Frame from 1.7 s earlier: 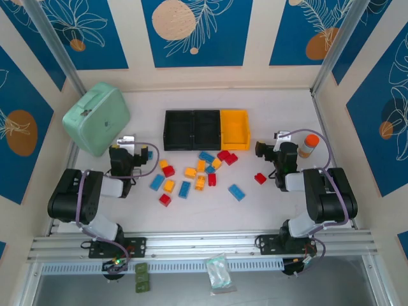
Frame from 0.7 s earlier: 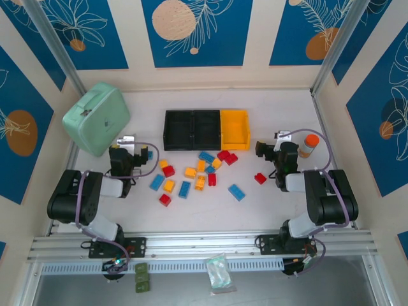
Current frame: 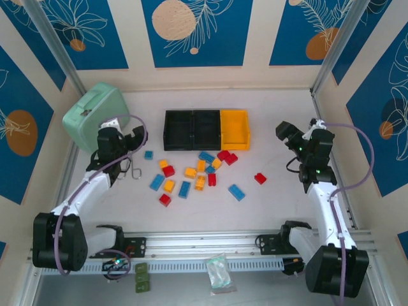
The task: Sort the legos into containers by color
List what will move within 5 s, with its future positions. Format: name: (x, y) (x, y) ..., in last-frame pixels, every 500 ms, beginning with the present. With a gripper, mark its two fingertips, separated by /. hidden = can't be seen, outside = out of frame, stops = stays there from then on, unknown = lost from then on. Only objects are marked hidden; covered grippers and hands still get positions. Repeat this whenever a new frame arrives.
red lego brick: (260, 178) (260, 178) (262, 179) (260, 170) (247, 147) (236, 135) (232, 136) stops
robot's left gripper: (123, 137)/(141, 129) (160, 164)/(173, 162) (172, 184)/(187, 184) (177, 183)/(192, 184) (174, 177)/(189, 177) (168, 177)/(184, 176) (167, 179)/(183, 178) (165, 180)/(182, 178) (169, 179)/(186, 178) (178, 186)/(193, 188) (179, 190)/(194, 191)
robot's right gripper: (282, 125)/(296, 135) (259, 163)/(274, 174) (255, 175)/(270, 185) (259, 178)/(266, 183) (242, 143)/(250, 147) (230, 129)/(237, 133) (231, 130)/(239, 136) (229, 129)/(240, 135) (232, 153)/(246, 157) (232, 186)/(247, 188) (228, 196)/(240, 196)

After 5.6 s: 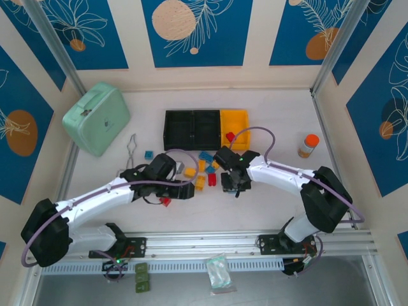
long blue lego brick: (233, 189) (220, 160) (211, 141) (207, 135) stops
yellow lego brick: hidden hidden (169, 185) (169, 185) (169, 185) (169, 185) (169, 185) (169, 185) (169, 186) (170, 186) (173, 162)
robot's left gripper: (177, 192)/(192, 193) (171, 179)/(187, 178) (164, 166)/(179, 162) (163, 168)/(178, 163) (163, 169)/(178, 164) (160, 171)/(175, 167) (156, 178)/(171, 174) (158, 187)/(173, 186) (163, 183)/(176, 185) (168, 184)/(174, 185) (172, 158)/(178, 159)
robot's right gripper: (230, 188)/(236, 187) (216, 157)/(223, 157) (207, 133)/(213, 133) (204, 132)/(210, 132) (203, 133)/(211, 134) (202, 131)/(212, 131) (214, 148)/(224, 148) (230, 174)/(240, 175) (229, 179)/(239, 181) (228, 180)/(238, 182) (218, 181)/(227, 182)

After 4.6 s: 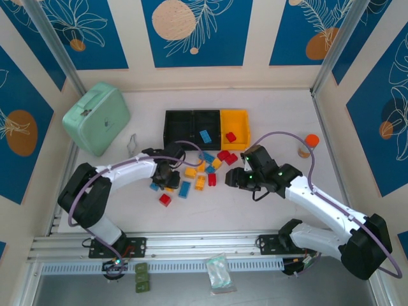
yellow lego brick: (170, 186) (173, 158) (176, 137) (176, 134) (178, 136) stops
red lego brick: (212, 180) (212, 180) (212, 180) (212, 180) (212, 180) (212, 180) (212, 180) (212, 180) (214, 178) (221, 164) (232, 138)
robot's left gripper: (168, 184)/(174, 185) (172, 159)/(178, 160) (173, 132)/(179, 133) (173, 131)/(178, 131) (172, 133)/(181, 133) (170, 134)/(182, 134) (163, 167)/(174, 165) (161, 188)/(171, 185) (164, 189)/(174, 185) (171, 187)/(182, 184) (182, 180)/(193, 178)
robot's right gripper: (228, 180)/(238, 182) (218, 181)/(228, 182) (216, 181)/(226, 182) (220, 179)/(229, 181) (221, 180)/(231, 182) (225, 180)/(236, 182) (218, 177)/(231, 178) (208, 177)/(221, 177) (211, 178)/(218, 178) (215, 168)/(222, 168) (230, 134)/(236, 134)

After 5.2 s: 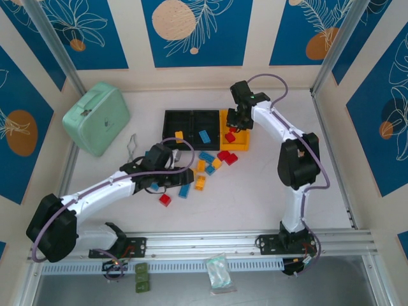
robot's left gripper: (182, 181)/(193, 179) (182, 181)/(193, 179) (181, 182)/(192, 180) (173, 182)/(185, 180) (161, 190)/(175, 189) (159, 196)/(173, 197) (164, 200)/(170, 201) (173, 185)/(179, 186) (199, 157)/(205, 158) (224, 135)/(230, 135) (233, 136)/(238, 136)
robot's right gripper: (232, 126)/(238, 127) (230, 123)/(235, 124) (229, 123)/(237, 125) (227, 121)/(237, 122) (226, 150)/(237, 150) (229, 172)/(239, 172) (228, 171)/(239, 172) (228, 175)/(239, 176) (244, 174)/(254, 177) (250, 175)/(258, 179) (253, 176)/(261, 181)

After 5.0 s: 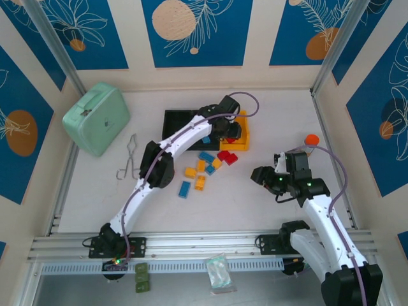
yellow lego brick: (216, 163) (216, 163) (216, 163) (216, 163) (216, 163) (217, 163) (218, 174) (218, 184) stops
robot's left gripper: (233, 136)/(238, 136) (233, 134)/(243, 134) (214, 144)/(226, 145) (179, 179)/(190, 180) (166, 189)/(178, 188) (167, 190)/(179, 189) (167, 191)/(179, 190) stops
robot's right gripper: (253, 176)/(261, 181) (252, 176)/(260, 181) (244, 179)/(254, 184) (228, 176)/(241, 179) (216, 163)/(230, 168) (215, 159)/(227, 164) (222, 166)/(228, 169) (220, 167)/(228, 170) (218, 183)/(230, 185) (219, 185)/(227, 187) (219, 182)/(229, 184)

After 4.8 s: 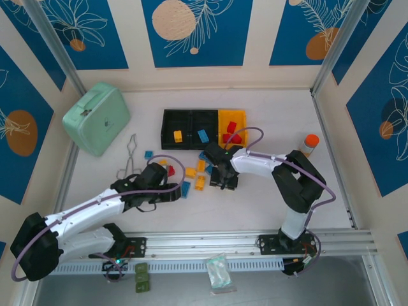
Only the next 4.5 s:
yellow lego brick: (219, 184) hidden hidden (171, 136) hidden (170, 138) stops
yellow lego brick: (163, 164) (163, 164) (163, 164) (163, 164) (163, 164) (163, 164) (163, 164) (164, 164) (164, 164) (166, 151)
robot's left gripper: (166, 193)/(178, 192) (166, 193)/(178, 192) (164, 189)/(176, 187) (149, 184)/(160, 179) (146, 187)/(157, 182) (146, 189)/(157, 183) (149, 182)/(161, 177) (153, 168)/(168, 163) (159, 163)/(168, 161) (160, 155)/(165, 154)
robot's right gripper: (218, 184)/(228, 186) (221, 181)/(227, 182) (213, 171)/(218, 171) (182, 143)/(186, 143) (168, 136)/(173, 137) (169, 138)/(177, 139) (185, 151)/(196, 151) (204, 177)/(216, 176) (209, 181)/(221, 181) (208, 182)/(219, 182)

